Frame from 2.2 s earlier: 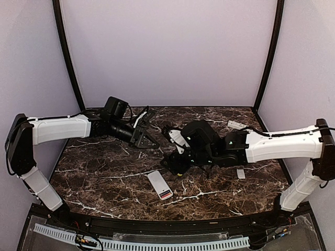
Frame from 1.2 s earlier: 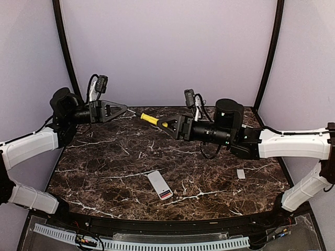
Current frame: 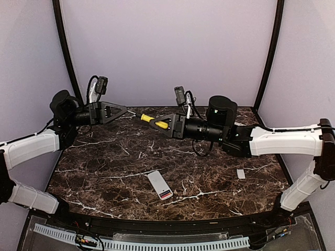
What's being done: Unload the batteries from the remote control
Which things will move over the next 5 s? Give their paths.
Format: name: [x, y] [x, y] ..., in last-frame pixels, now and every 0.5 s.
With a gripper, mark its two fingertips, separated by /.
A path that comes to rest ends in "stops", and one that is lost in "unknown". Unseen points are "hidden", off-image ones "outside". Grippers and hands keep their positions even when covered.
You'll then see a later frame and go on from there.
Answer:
yellow-handled screwdriver: [149, 119] [149, 119] [150, 118] [154, 113] [180, 128] [193, 136] [196, 137] [197, 137] [197, 138] [197, 139] [196, 141]
white remote control with exposed batteries: [160, 185] [160, 185] [160, 185] [160, 185] [160, 185] [160, 185] [160, 185] [160, 185] [161, 188] [161, 192] [161, 194]
robot's left gripper: [127, 109]/[126, 109] [127, 110]/[127, 110] [128, 111]/[128, 111] [134, 116]/[131, 115] [141, 123]/[146, 124] [157, 148]/[166, 151] [165, 159]/[175, 163] [161, 168]/[171, 172] [159, 174]/[169, 178] [155, 182]/[164, 187] [153, 188]/[162, 195]
robot's right gripper: [150, 123]/[153, 123] [151, 123]/[153, 123] [151, 123]/[153, 123] [157, 117]/[159, 117] [187, 130]/[189, 130] [194, 137]/[196, 137] [199, 140]/[202, 140] [199, 140]/[201, 140] [199, 140]/[201, 140] [198, 141]/[201, 141] [197, 144]/[200, 144]

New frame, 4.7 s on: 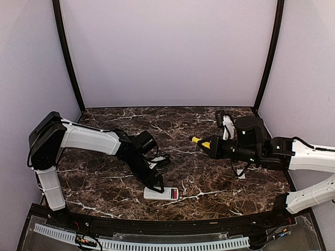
yellow-handled screwdriver: [197, 141] [195, 141] [195, 142] [194, 141] [196, 140] [198, 139] [203, 146] [195, 164] [185, 166] [183, 171] [184, 174]
white remote control with exposed batteries: [161, 193] [161, 194] [161, 194] [161, 194] [158, 189] [156, 184] [155, 179] [156, 181] [156, 181] [158, 185] [159, 185]
robot's left gripper: [154, 186]/[163, 192] [154, 186]/[165, 196] [154, 185]/[164, 199] [152, 187]/[163, 201] [154, 189]/[161, 199] [150, 177]/[156, 186] [151, 174]/[157, 184] [152, 176]/[159, 189] [152, 179]/[158, 188] [154, 181]/[159, 192] [155, 182]/[159, 192]
robot's right gripper: [199, 143]/[201, 143] [196, 144]/[199, 144] [196, 144]/[198, 144] [196, 143]/[198, 143] [195, 143]/[197, 143] [202, 139]/[204, 139] [206, 148]/[208, 148] [197, 167]/[199, 167] [188, 167]/[190, 166] [185, 171]/[188, 171] [187, 174]/[189, 174]

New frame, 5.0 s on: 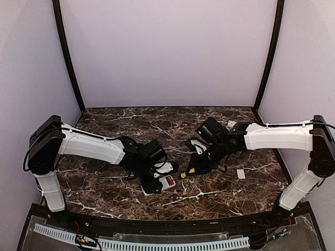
yellow-handled screwdriver: [184, 175] [183, 174] [183, 174] [182, 174] [184, 174] [184, 173] [186, 171] [194, 161] [196, 159] stops
white remote control with exposed batteries: [159, 185] [159, 185] [159, 185] [159, 185] [158, 185] [158, 186] [159, 187] [162, 190] stops
robot's left gripper: [155, 182]/[159, 193] [155, 182]/[159, 193] [155, 182]/[159, 193] [155, 182]/[159, 193] [154, 182]/[159, 193] [154, 182]/[159, 193] [154, 182]/[159, 193] [158, 182]/[163, 197] [146, 180]/[158, 195] [141, 186]/[155, 200] [137, 185]/[151, 199]
robot's right gripper: [187, 175]/[189, 175] [185, 175]/[188, 174] [185, 174]/[188, 174] [184, 175]/[187, 174] [186, 174]/[189, 174] [185, 174]/[187, 174] [190, 169]/[192, 169] [197, 162]/[199, 163] [199, 160]/[201, 160] stops

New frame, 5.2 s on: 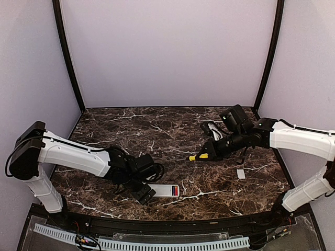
yellow-handled screwdriver: [194, 158] [194, 158] [192, 168] [191, 178] [190, 185] [188, 186] [186, 188] stops
robot's left gripper: [136, 183]/[150, 198] [134, 177]/[150, 190] [134, 170]/[151, 180] [136, 169]/[153, 174] [146, 177]/[160, 176] [149, 180]/[161, 179] [150, 181]/[160, 180] [150, 181]/[160, 180] [150, 181]/[159, 180] [151, 182]/[159, 181] [154, 182]/[160, 182]
robot's right gripper: [197, 158]/[199, 159] [196, 159]/[198, 159] [196, 165]/[198, 165] [193, 179]/[196, 178] [193, 186]/[195, 185] [191, 187]/[194, 186] [188, 189]/[191, 189] stops

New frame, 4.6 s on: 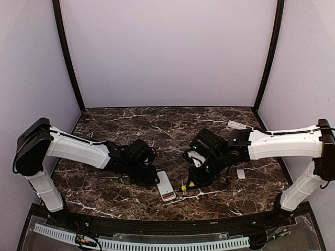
yellow-handled screwdriver: [185, 187] [186, 188] [188, 185] [186, 186] [183, 187] [182, 187] [181, 187] [180, 188] [180, 189] stops
robot's right gripper: [187, 188]/[190, 187] [189, 188]/[192, 188] [190, 185]/[193, 186] [186, 180]/[189, 180] [185, 188]/[189, 187] [184, 188]/[188, 188] [183, 187]/[186, 187] stops

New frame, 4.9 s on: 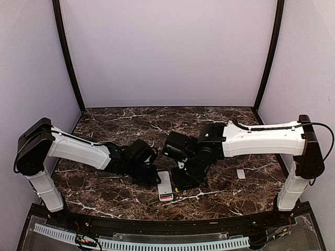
yellow-handled screwdriver: [177, 189] [179, 190] [181, 190] [183, 186] [189, 172] [198, 166] [200, 164] [200, 164] [194, 170] [188, 176] [181, 183]
white remote control with exposed batteries: [164, 186] [164, 186] [164, 186] [164, 186] [164, 186] [164, 186] [165, 186] [169, 186] [171, 186] stops
robot's left gripper: [156, 182]/[160, 182] [157, 183]/[161, 182] [158, 182]/[161, 182] [158, 182]/[162, 182] [154, 179]/[168, 178] [157, 184]/[174, 186] [156, 184]/[172, 187] [162, 183]/[173, 189] [166, 181]/[180, 190] [146, 190]/[159, 191] [153, 196]/[162, 195]
robot's right gripper: [181, 189]/[184, 188] [180, 191]/[184, 190] [184, 190]/[187, 191] [183, 187]/[185, 188] [193, 169]/[196, 170] [202, 166]/[204, 166] [202, 165]/[205, 165] [202, 165]/[205, 165] [205, 167]/[208, 167] [191, 177]/[194, 176] [181, 186]/[184, 186]

